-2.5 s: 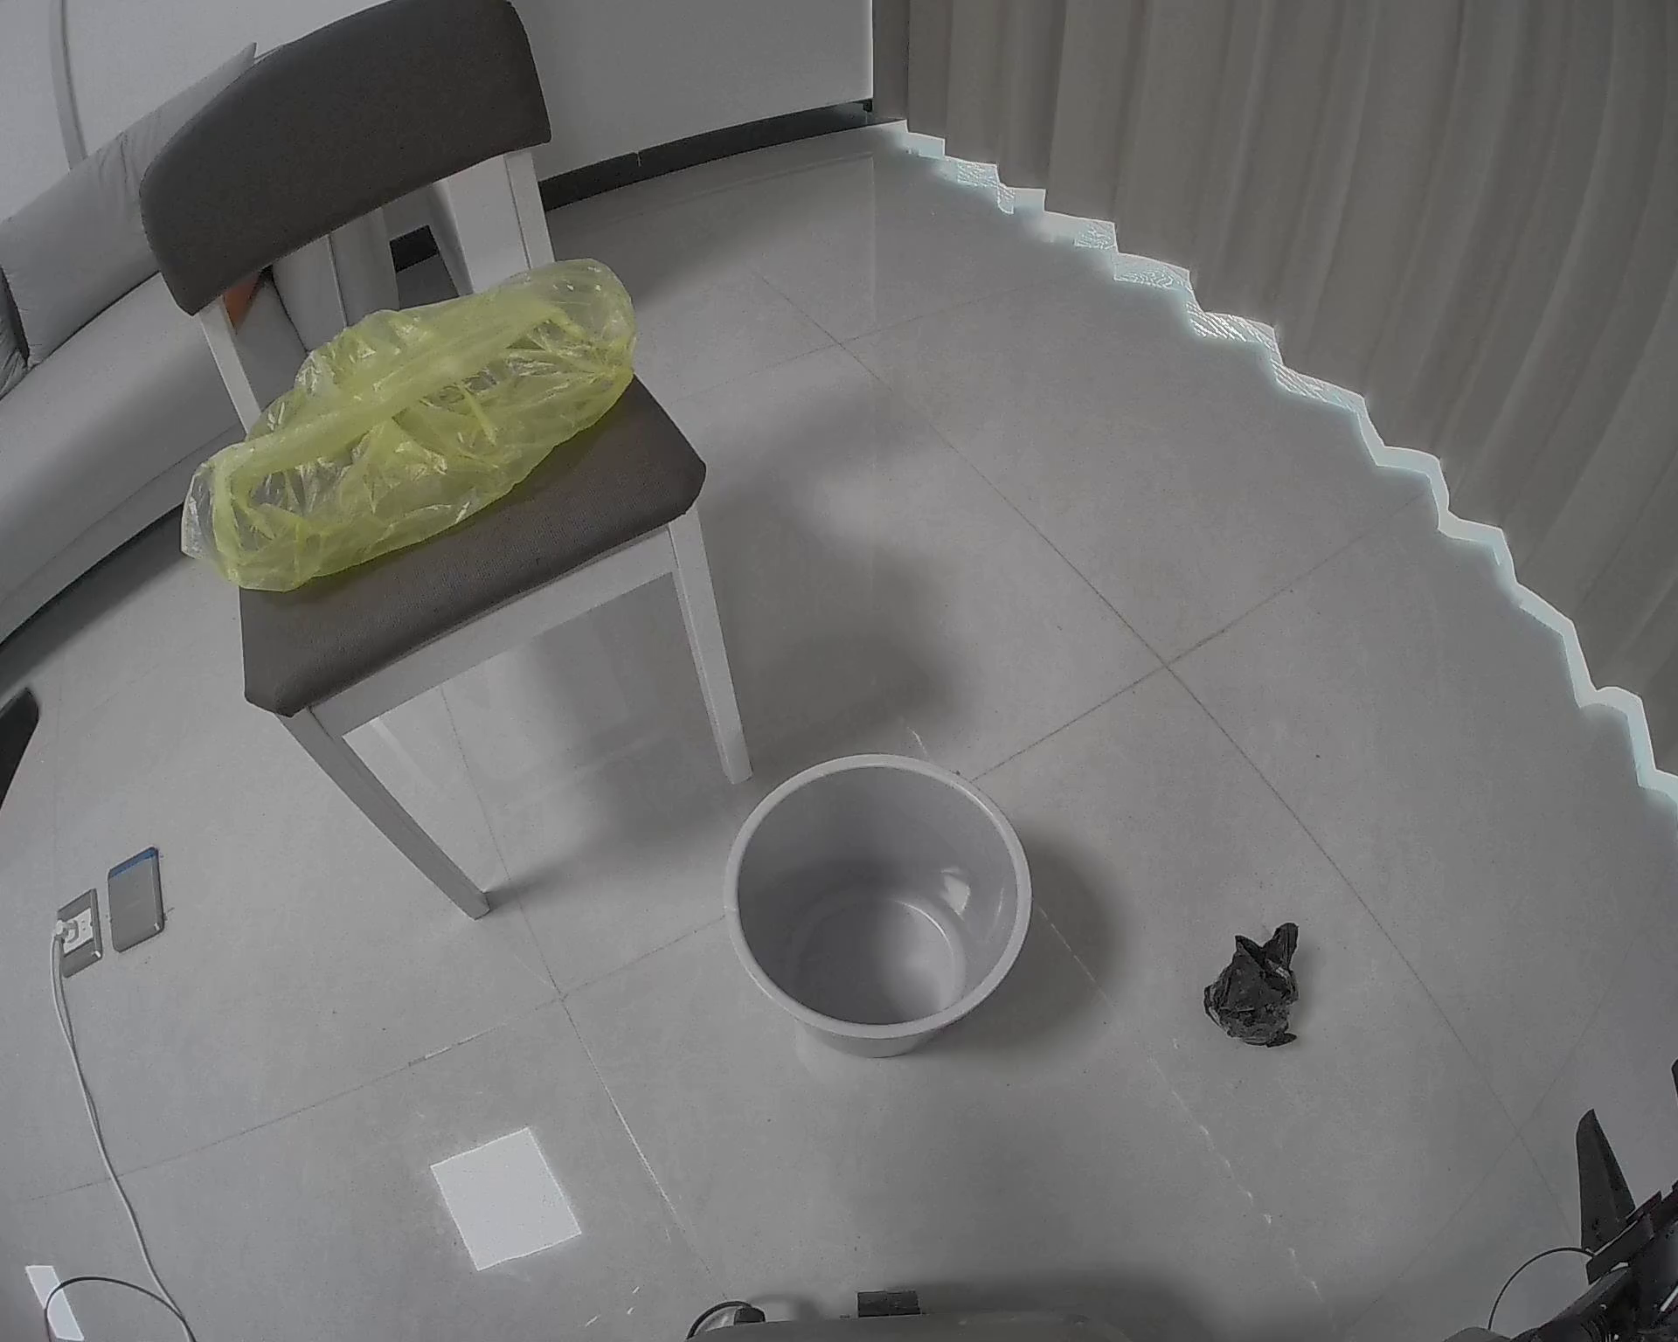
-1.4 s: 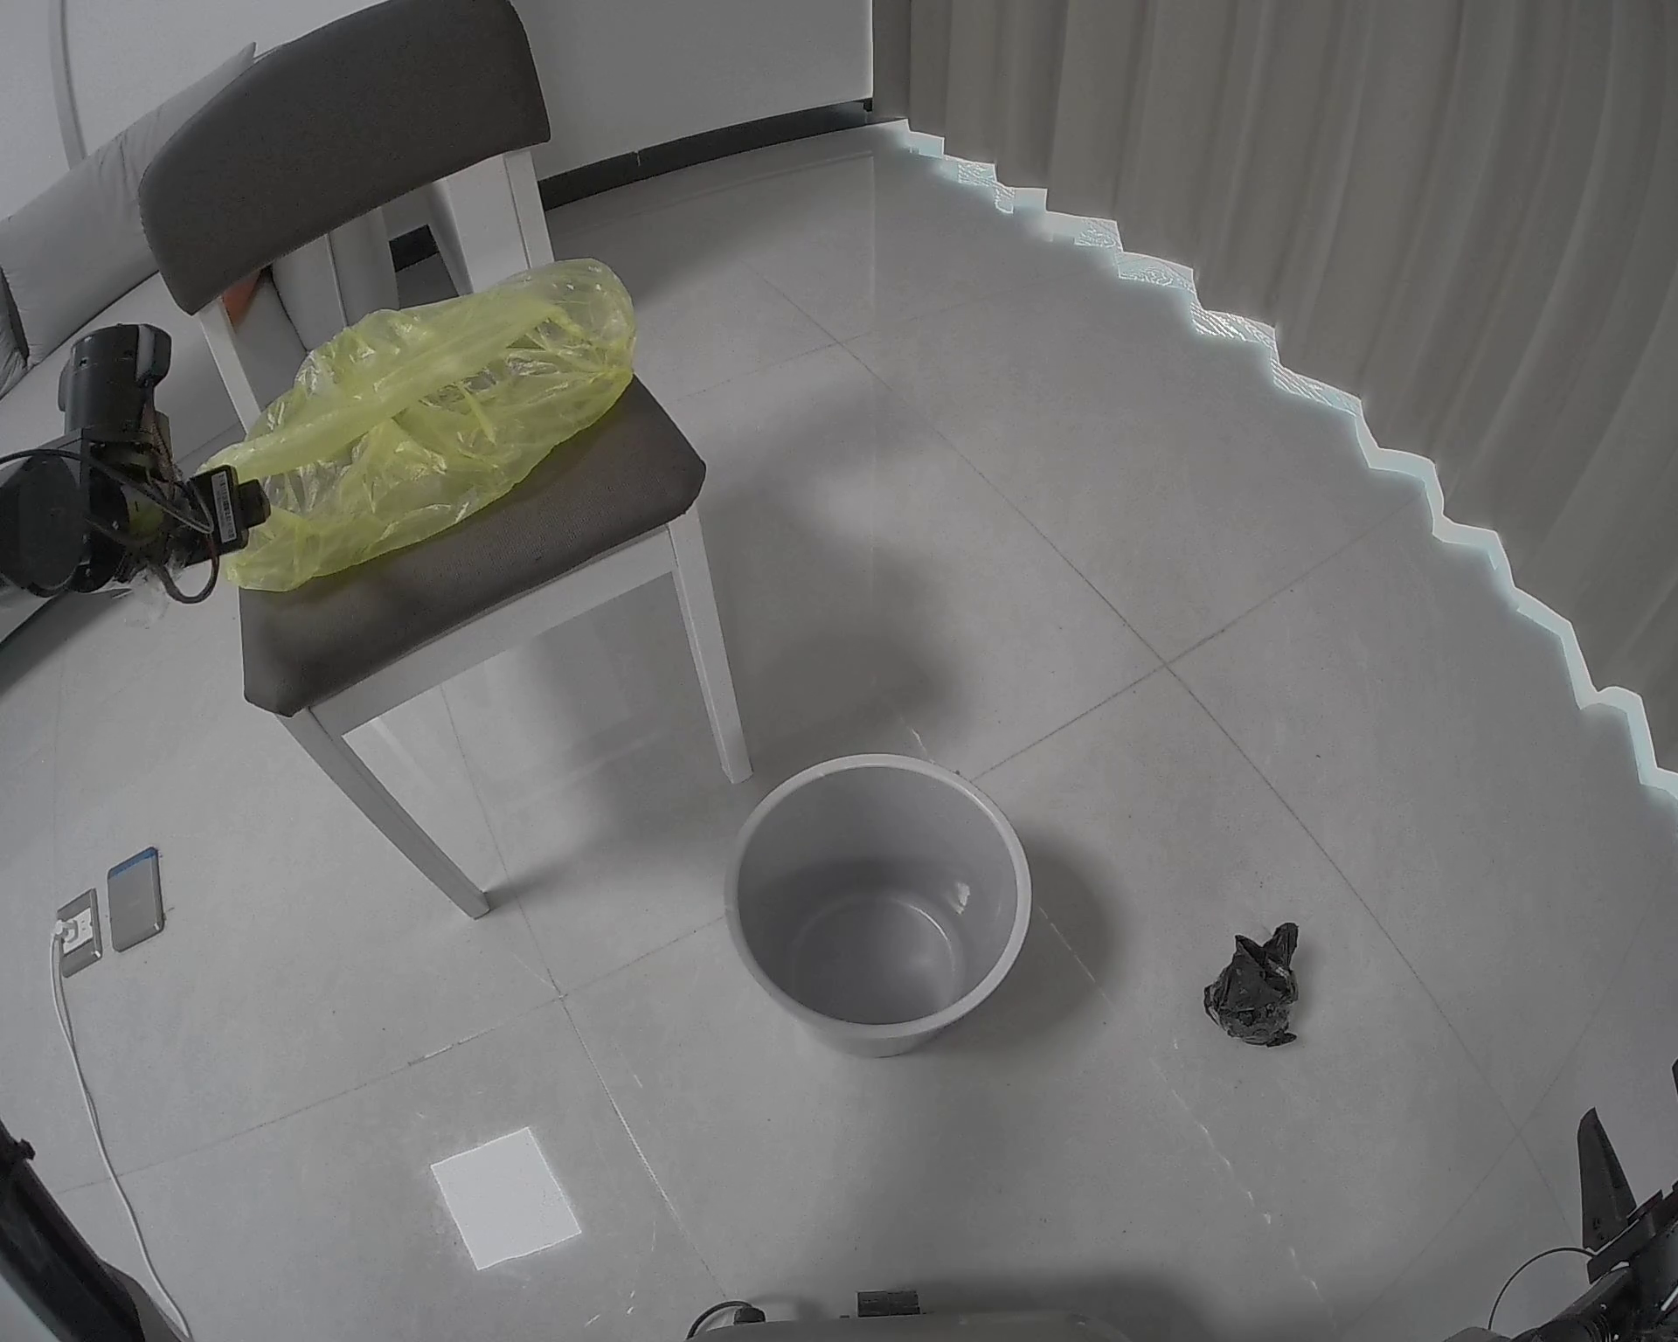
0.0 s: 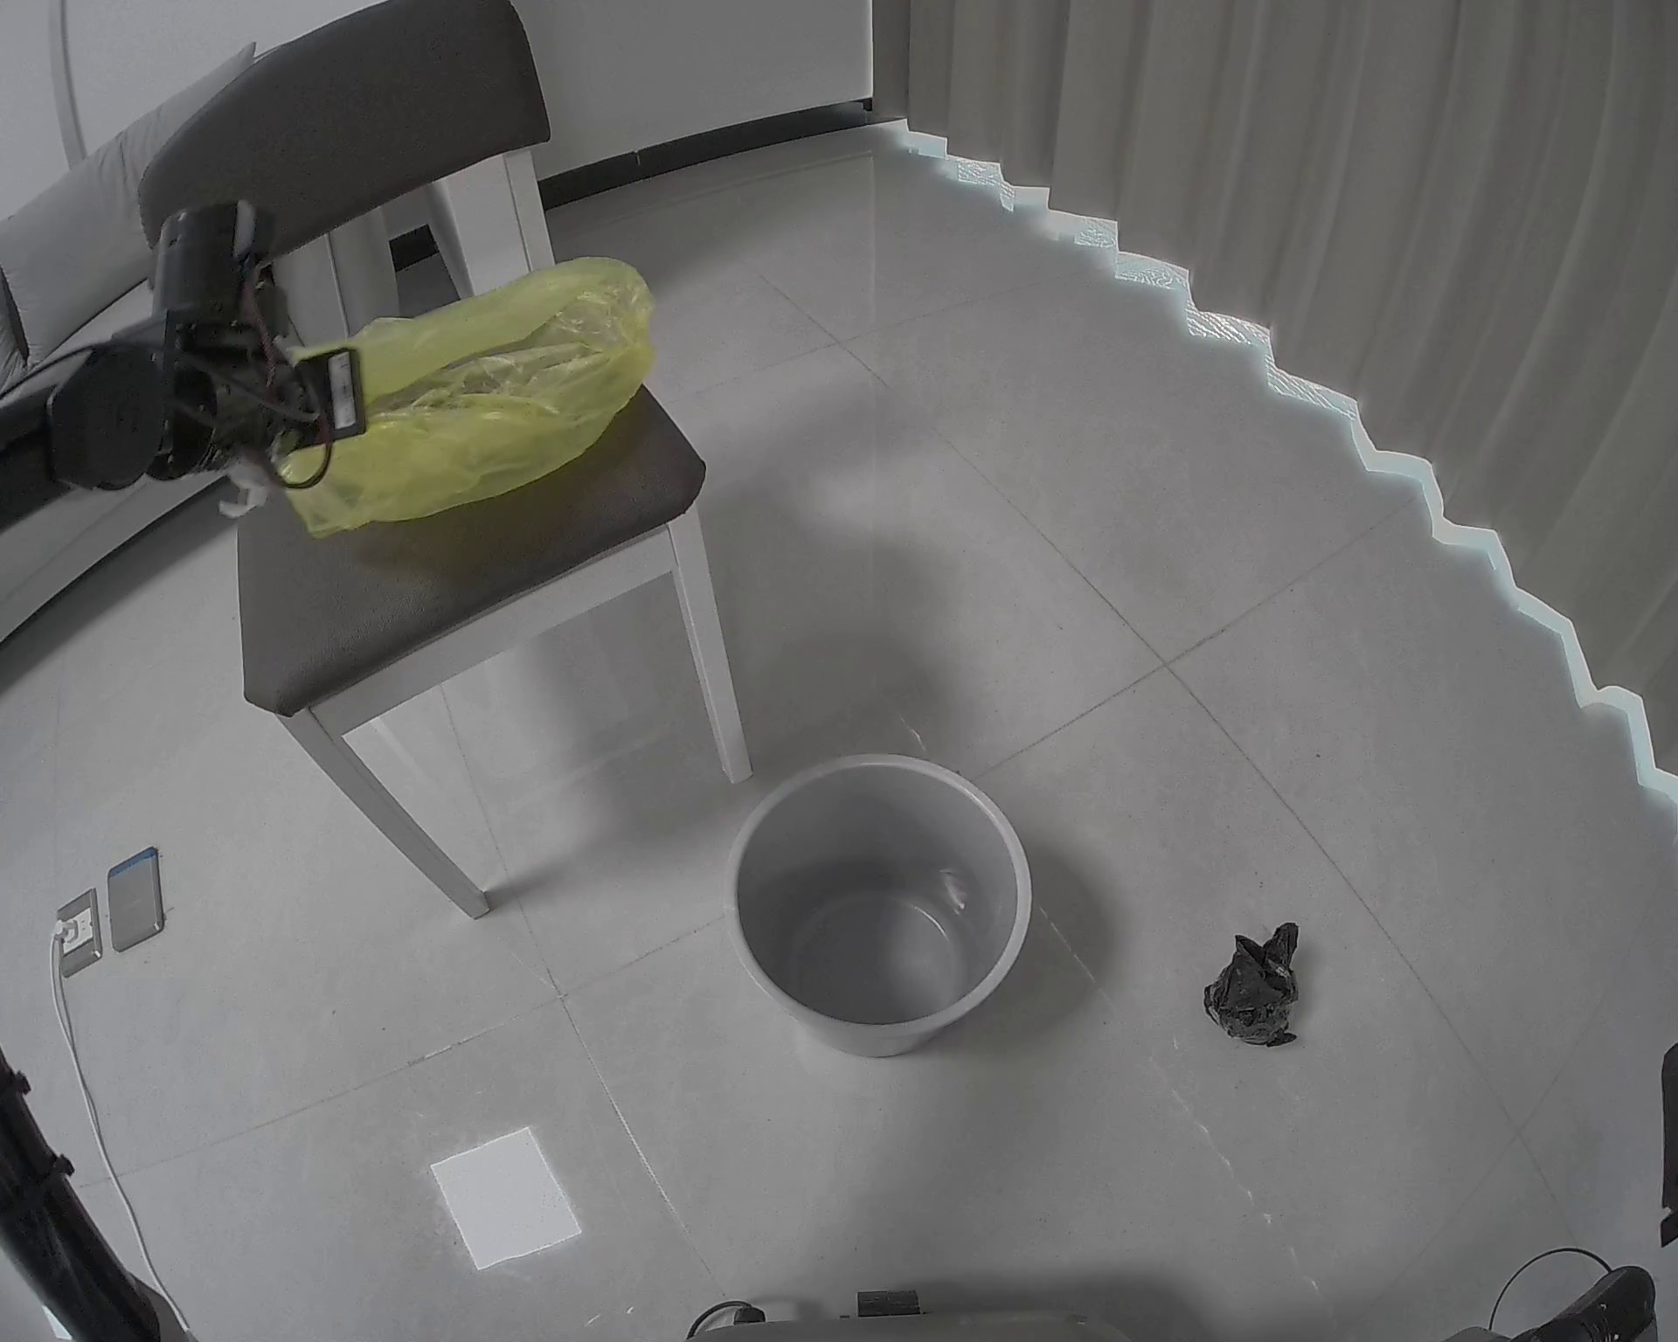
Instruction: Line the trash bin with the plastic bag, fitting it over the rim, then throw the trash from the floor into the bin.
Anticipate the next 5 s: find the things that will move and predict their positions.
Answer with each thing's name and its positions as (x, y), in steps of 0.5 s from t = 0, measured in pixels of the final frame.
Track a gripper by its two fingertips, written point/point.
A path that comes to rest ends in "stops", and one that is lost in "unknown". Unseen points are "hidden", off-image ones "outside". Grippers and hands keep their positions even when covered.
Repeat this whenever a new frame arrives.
yellow plastic bag: (467, 398) (729, 419) (1044, 414) (1109, 593) (1126, 709) (1113, 708) (1096, 681) (1059, 640) (1025, 615) (983, 649) (950, 726)
robot's left gripper: (339, 414)/(345, 412) (683, 248)/(693, 252) (861, 231)/(874, 241) (1021, 344)/(1033, 356) (1045, 471)/(1054, 485) (994, 450)/(1005, 463) (984, 427)/(996, 440) (926, 357)/(938, 369) (868, 342)/(880, 352) (768, 312)/(778, 315) (753, 555)/(761, 556)
robot's right gripper: outside outside outside (1542, 699)/(1598, 664) (1513, 947)/(1568, 865) (1434, 963)/(1504, 889) (1305, 911)/(1396, 854) (1276, 878)/(1318, 858) (1290, 843)/(1295, 841) (1268, 824)/(1274, 823) (1184, 811)/(1189, 810)

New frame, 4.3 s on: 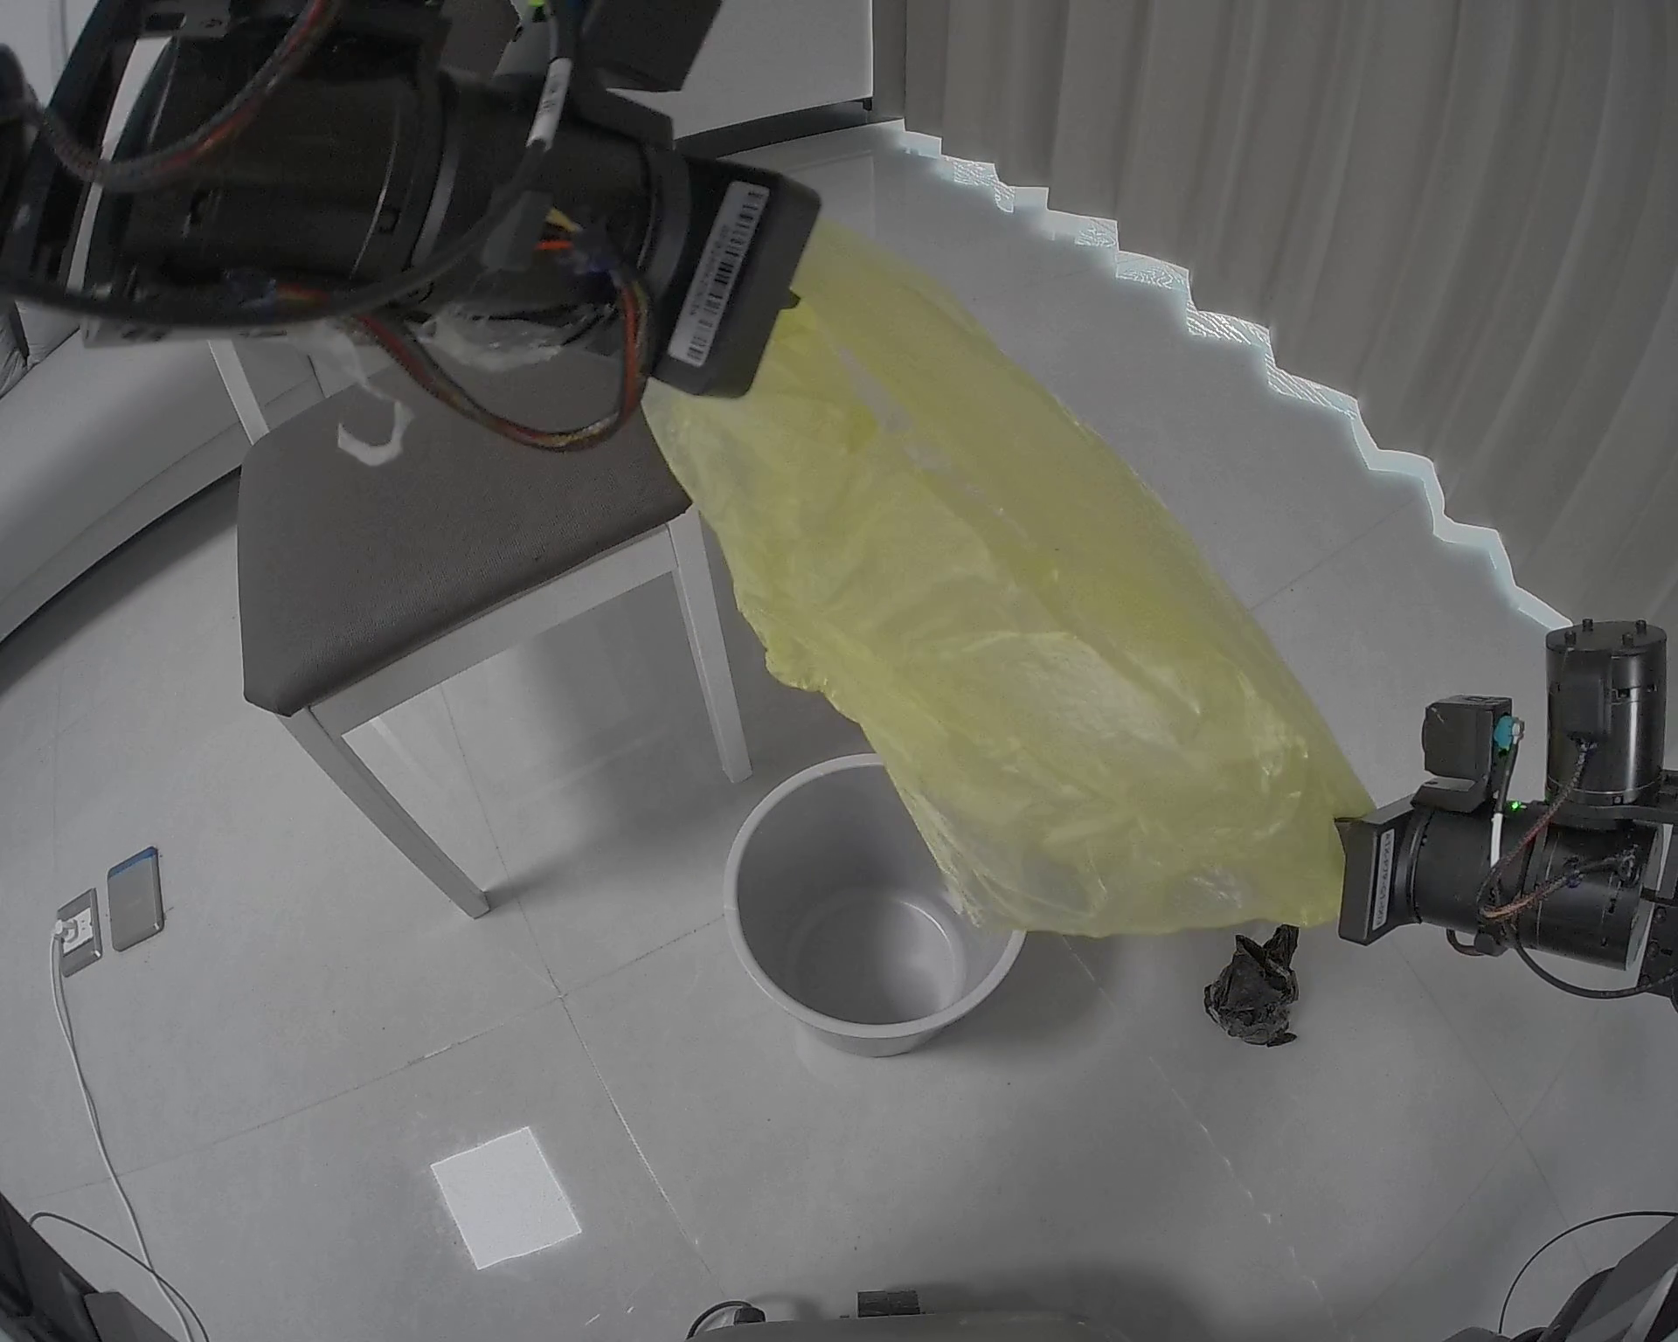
yellow plastic bag: (996, 619) (964, 696) (944, 787) (946, 877) (923, 950) (908, 949) (896, 930) (899, 913) (886, 928) (881, 923) (899, 889)
robot's left gripper: (795, 300)/(807, 304) (748, 443)/(758, 445) (775, 651)/(783, 651) (790, 763)/(797, 763) (750, 865)/(757, 865) (697, 873)/(704, 873) (686, 864)/(694, 864) (735, 805)/(742, 805) (672, 857)/(679, 857) (680, 828)/(686, 828) (718, 828)/(724, 827)
robot's right gripper: (1283, 828)/(1288, 826) (1221, 813)/(1226, 811) (1153, 840)/(1159, 838) (1140, 908)/(1145, 906) (1129, 982)/(1134, 980) (1126, 975)/(1131, 973) (1100, 992)/(1105, 990) (1098, 920)/(1103, 919) (1103, 960)/(1108, 958) (1086, 957)/(1091, 956) (1095, 878)/(1100, 877)

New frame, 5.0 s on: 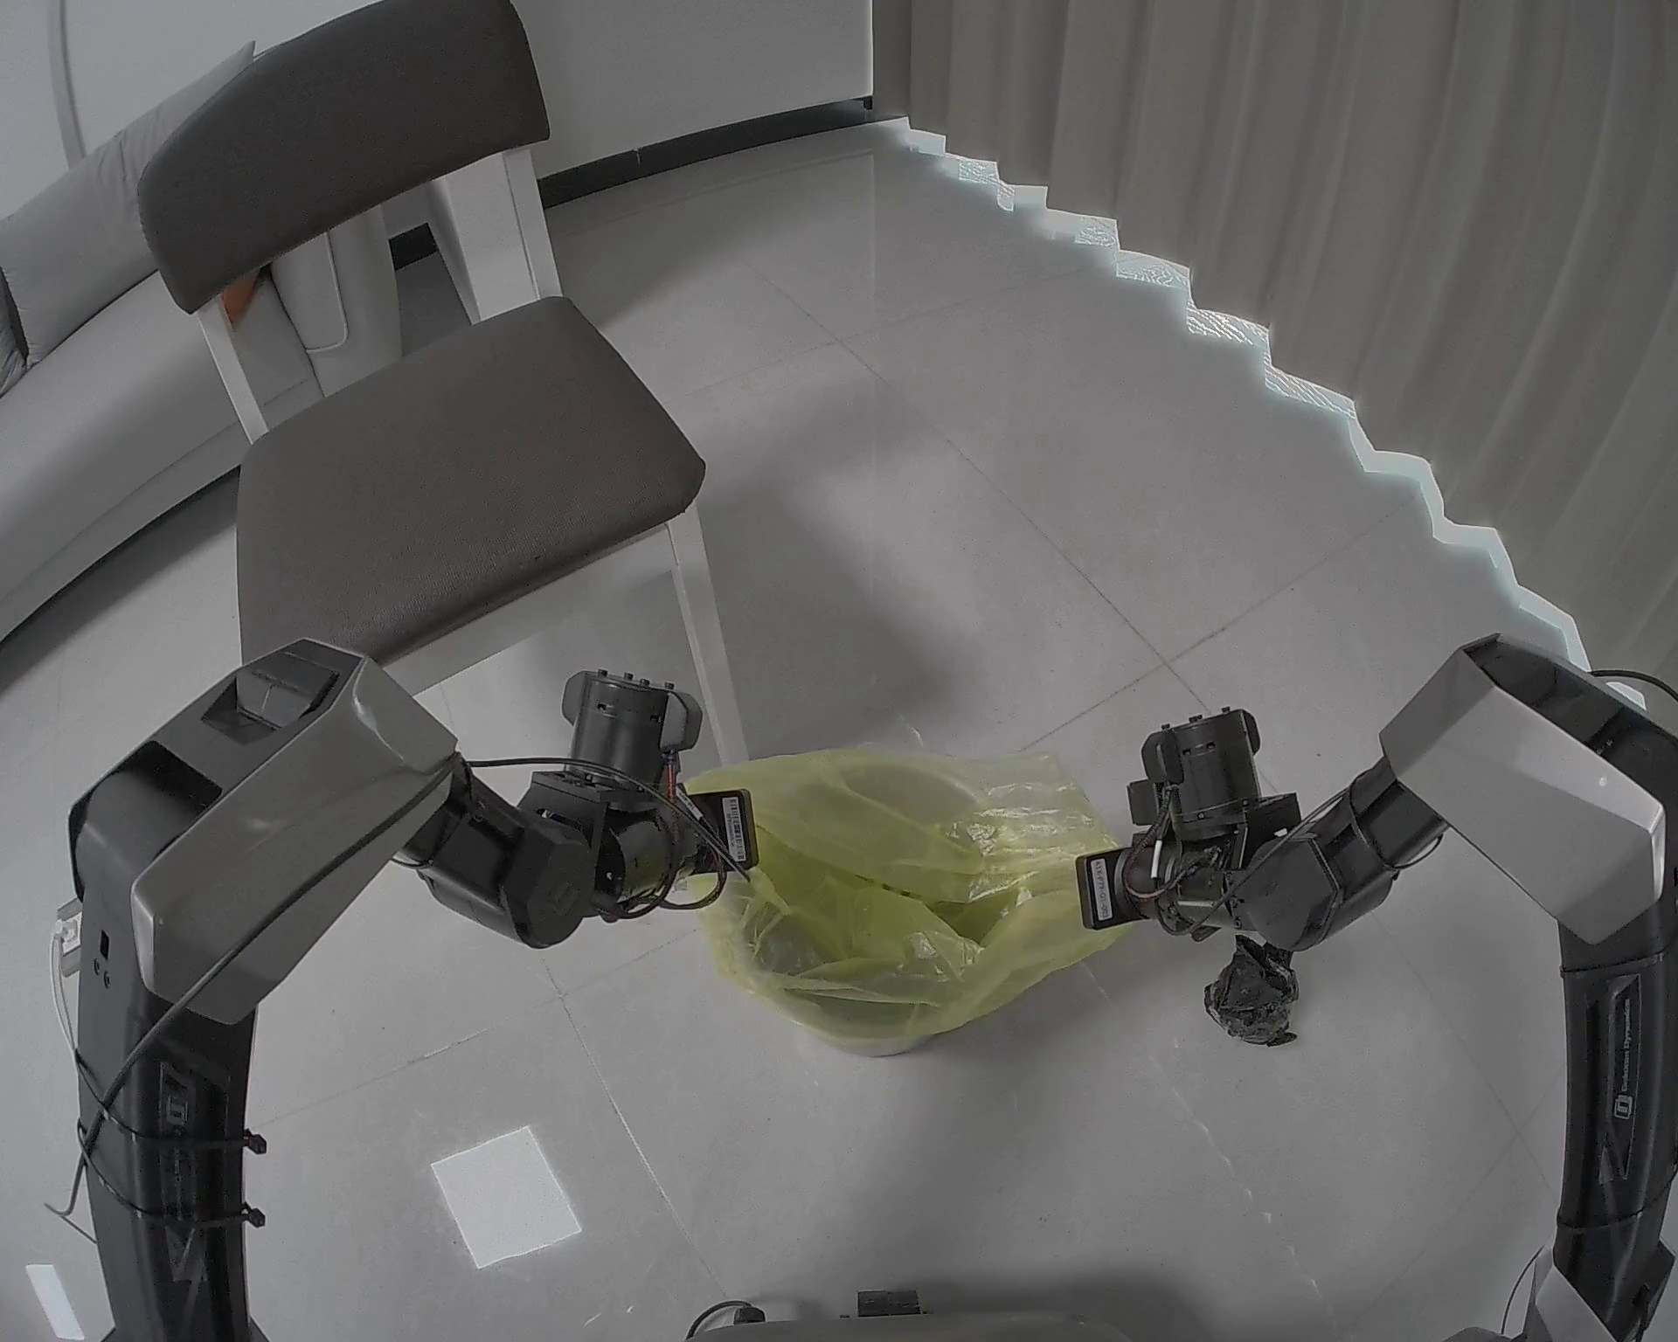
robot's left gripper: (718, 828)/(724, 827) (698, 821)/(704, 820) (717, 827)/(722, 826) (712, 801)/(718, 800) (705, 777)/(738, 772) (660, 800)/(773, 783) (642, 813)/(754, 795) (622, 810)/(734, 791) (621, 809)/(734, 790) (606, 825)/(721, 806) (604, 828)/(720, 810)
robot's right gripper: (1095, 878)/(1100, 877) (1101, 837)/(1106, 836) (1094, 870)/(1099, 869) (1048, 909)/(1121, 891) (1013, 865)/(1124, 833) (910, 839)/(1022, 788) (869, 883)/(973, 818) (872, 869)/(950, 818) (920, 764)/(925, 761) (964, 677)/(969, 674) (960, 705)/(965, 702)

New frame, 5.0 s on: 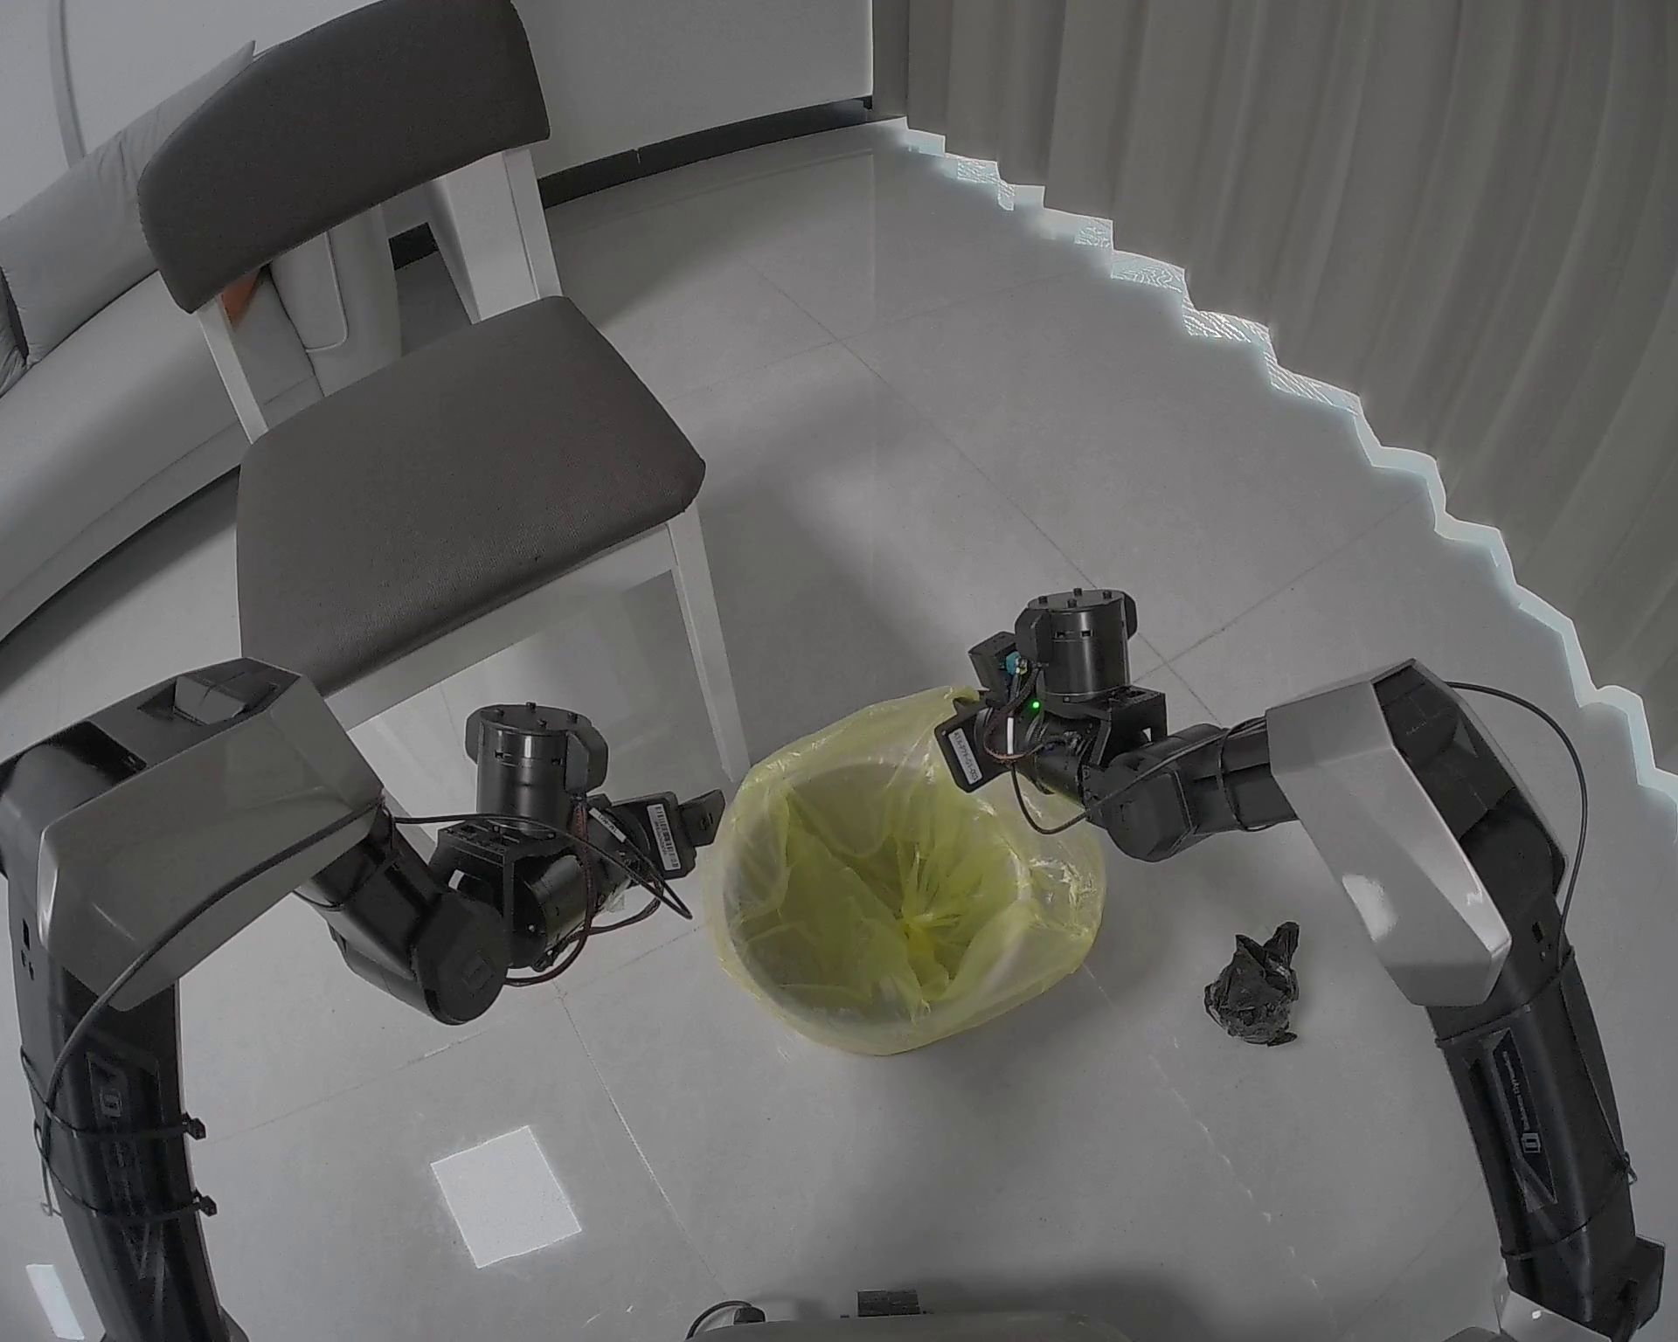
yellow plastic bag: (902, 878) (902, 880) (904, 879) (905, 880) (903, 881) (899, 885) (886, 900) (878, 908) (878, 909) (882, 906) (892, 893)
robot's left gripper: (604, 828)/(720, 810) (603, 830)/(720, 812) (626, 815)/(741, 798) (639, 824)/(751, 809) (648, 811)/(757, 798) (650, 784)/(753, 768) (637, 793)/(734, 776) (614, 817)/(708, 798) (604, 778)/(703, 754) (640, 780)/(749, 772) (677, 820)/(789, 822)
robot's right gripper: (960, 705)/(965, 702) (931, 723)/(996, 689) (931, 693)/(1036, 645) (965, 740)/(1072, 691) (998, 783)/(1105, 733) (1009, 769)/(1113, 722) (1004, 799)/(1102, 754) (998, 841)/(1094, 795) (1005, 843)/(1100, 798) (1031, 765)/(1133, 722) (1046, 734)/(1153, 690)

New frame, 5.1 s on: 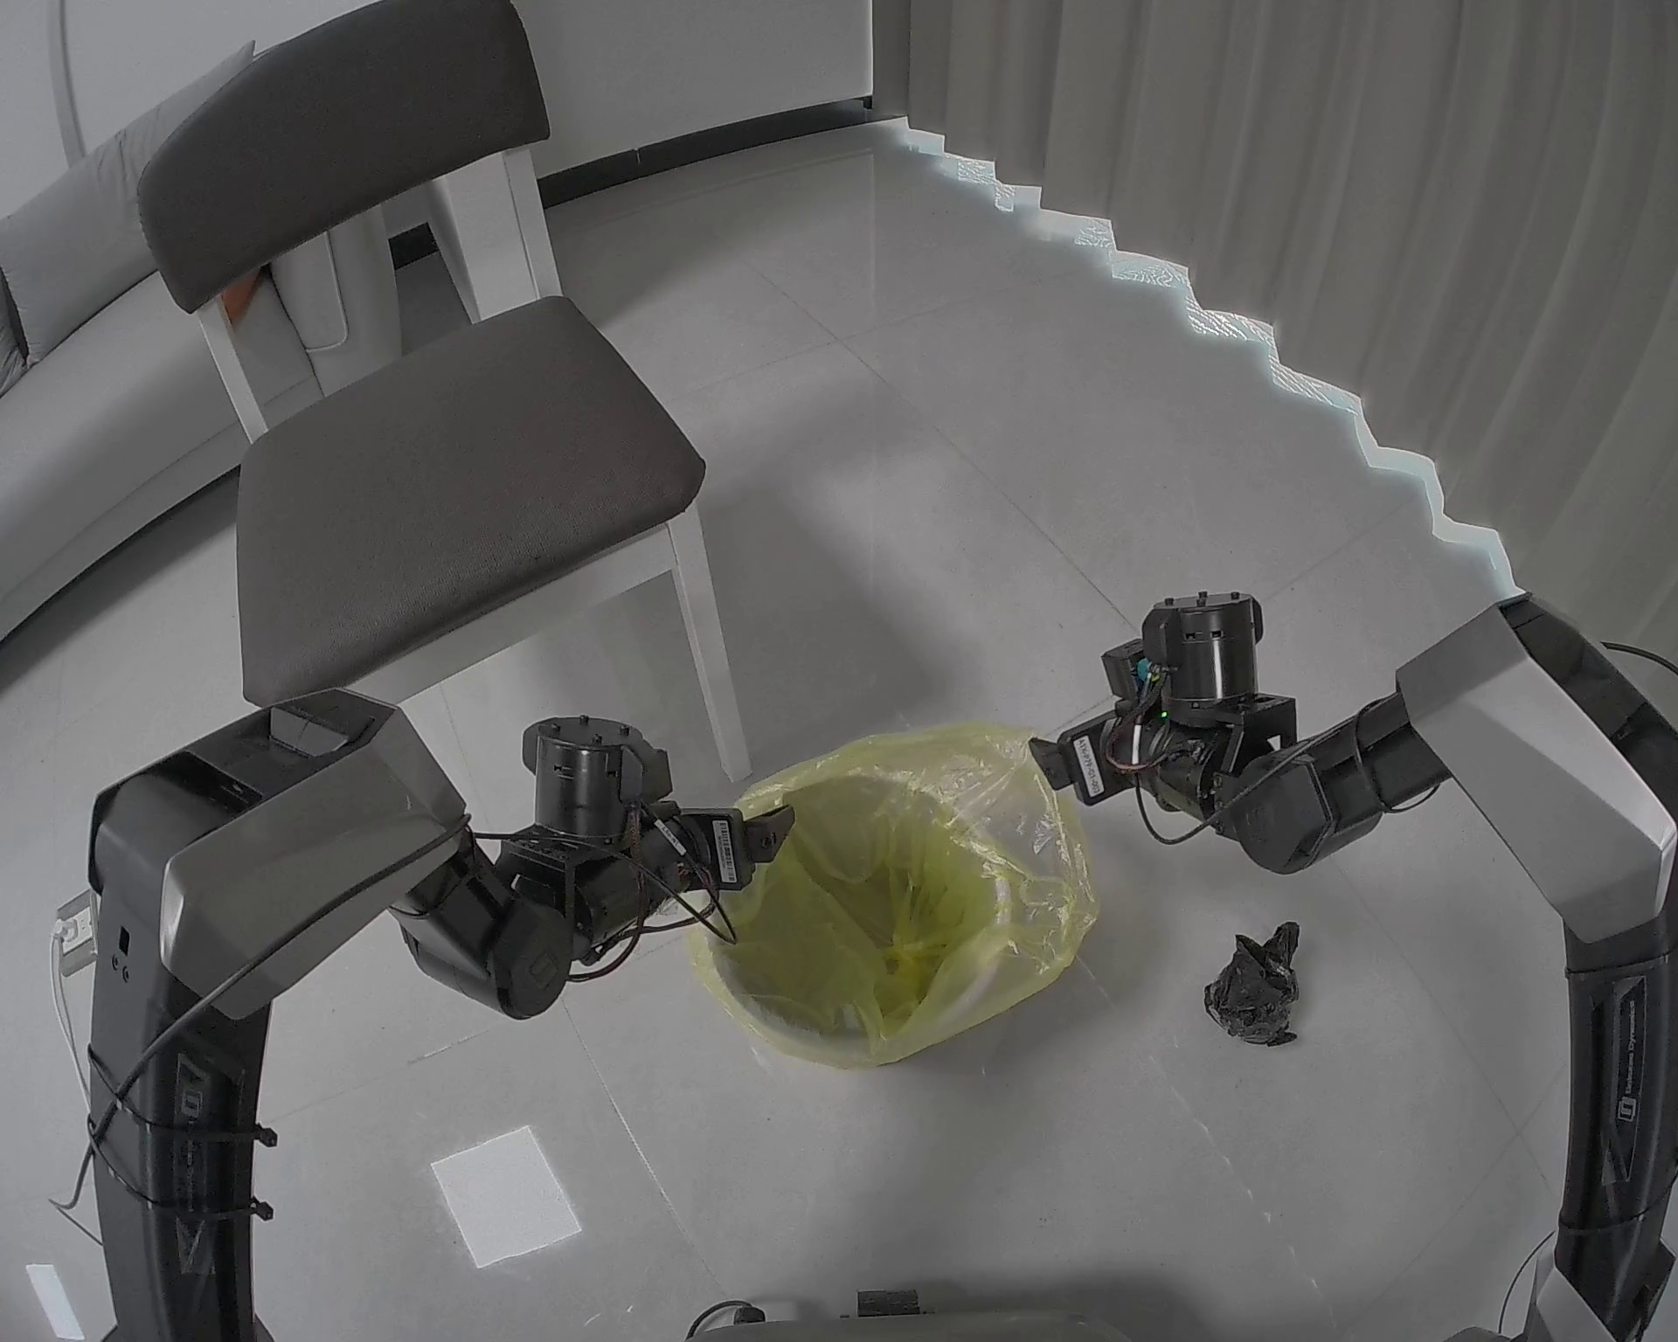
yellow plastic bag: (894, 891) (891, 894) (883, 892) (876, 904) (852, 933) stops
robot's left gripper: (679, 821)/(790, 823) (666, 809)/(772, 808) (632, 793)/(732, 785) (622, 805)/(718, 797) (622, 822)/(717, 814) (622, 854)/(715, 839) (587, 835)/(676, 806) (549, 829)/(637, 797) (610, 871)/(700, 850) (602, 883)/(691, 858) (548, 868)/(631, 830)
robot's right gripper: (1038, 744)/(1145, 698) (998, 787)/(1107, 734) (1015, 792)/(1123, 739) (1016, 832)/(1118, 782) (1015, 871)/(1111, 824) (1024, 889)/(1118, 847) (1063, 852)/(1160, 815) (1078, 872)/(1180, 830) (1077, 872)/(1180, 828) (1073, 876)/(1175, 832) (1070, 902)/(1173, 857)

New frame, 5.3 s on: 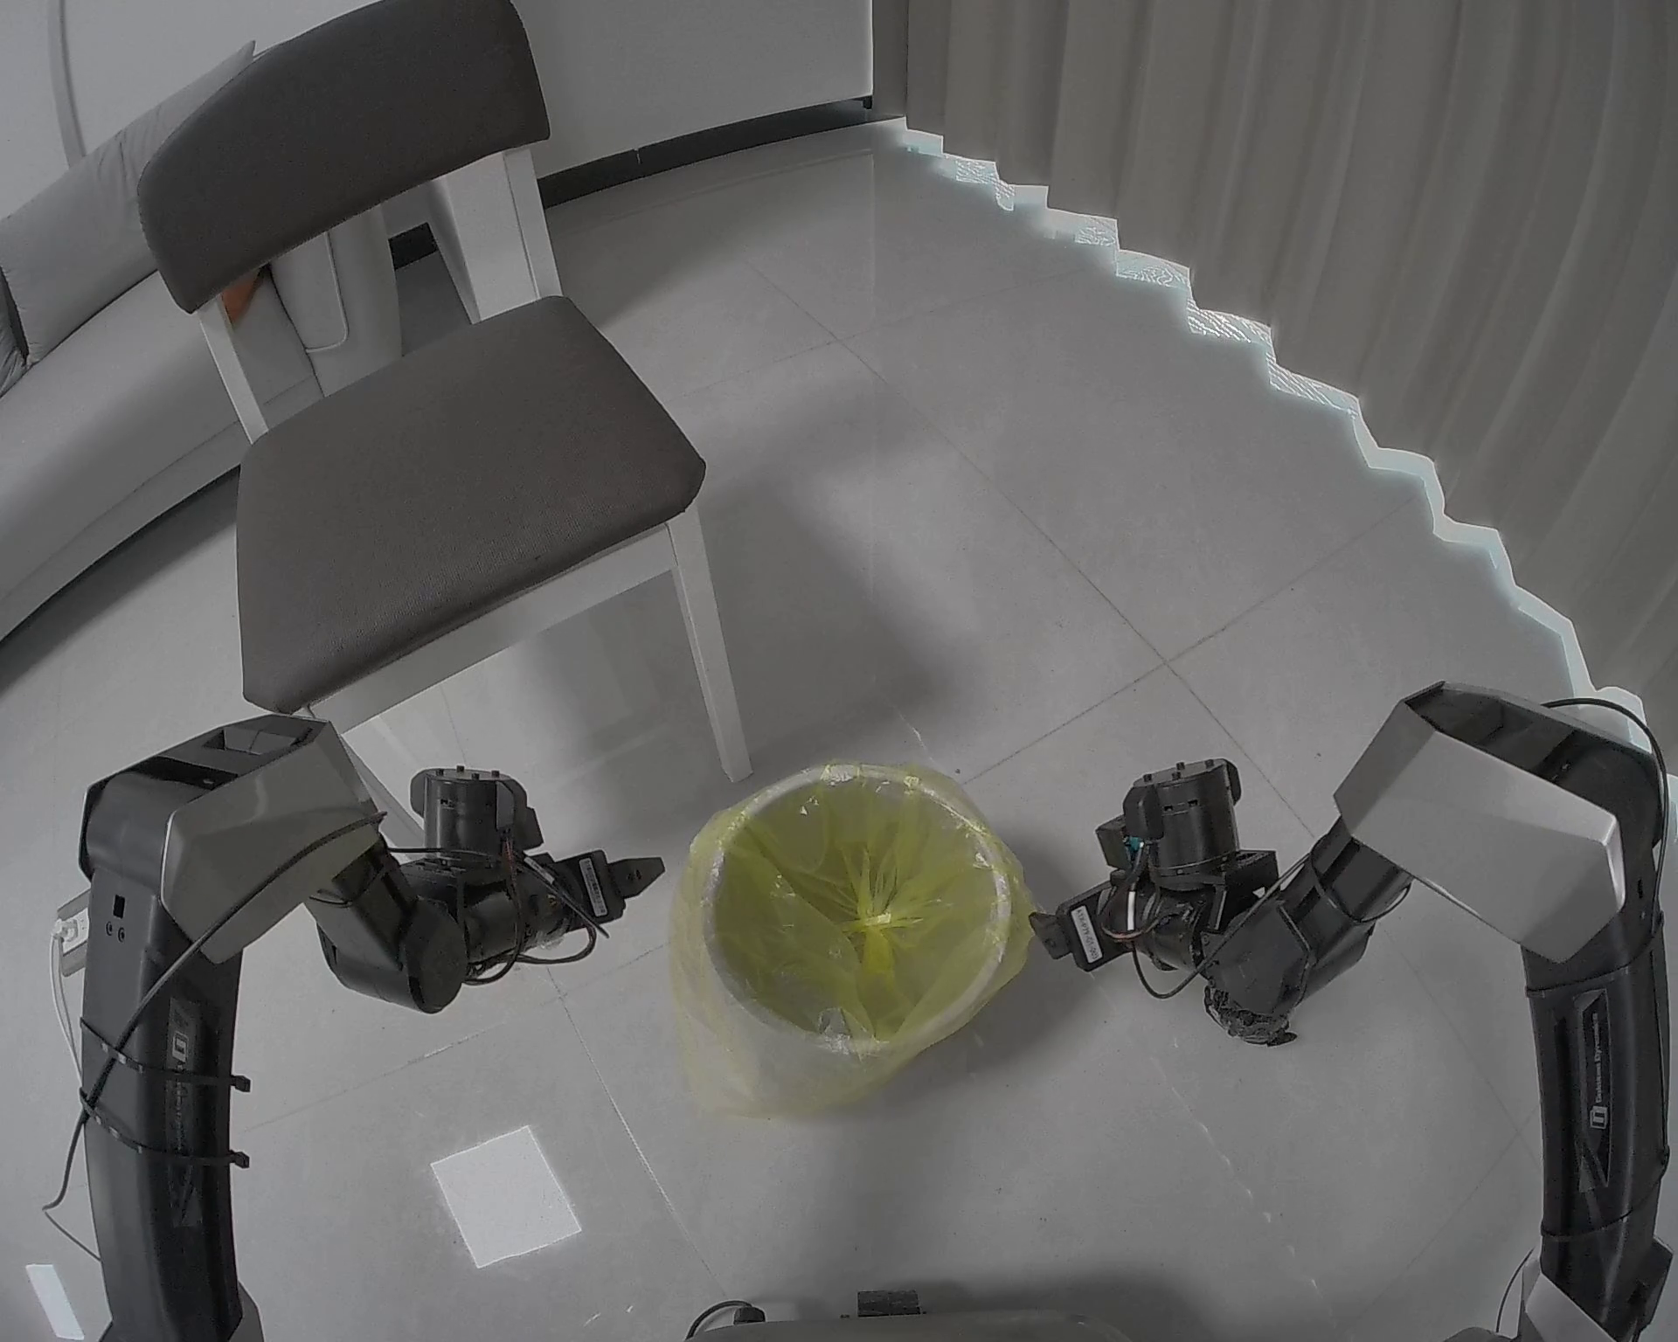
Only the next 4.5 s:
crumpled black trash: (1253, 988) (1253, 988) (1253, 988) (1253, 988) (1253, 988) (1254, 990) (1256, 993) (1267, 917) (1176, 845) (1059, 773)
robot's left gripper: (570, 896)/(660, 874) (584, 926)/(679, 917) (625, 933)/(722, 927) (579, 946)/(674, 937) (532, 924)/(628, 914) (534, 907)/(632, 897) (535, 901)/(633, 891) (528, 895)/(629, 884) (483, 867)/(587, 853) (453, 838)/(561, 822)
robot's right gripper: (1039, 916)/(1142, 867) (1023, 933)/(1121, 886) (1098, 894)/(1199, 851) (1170, 903)/(1267, 861) (1211, 967)/(1300, 922) (1225, 968)/(1291, 931) (1263, 956)/(1267, 953) (1298, 870)/(1302, 867) (1239, 741)/(1245, 737) (1072, 674)/(1078, 669)

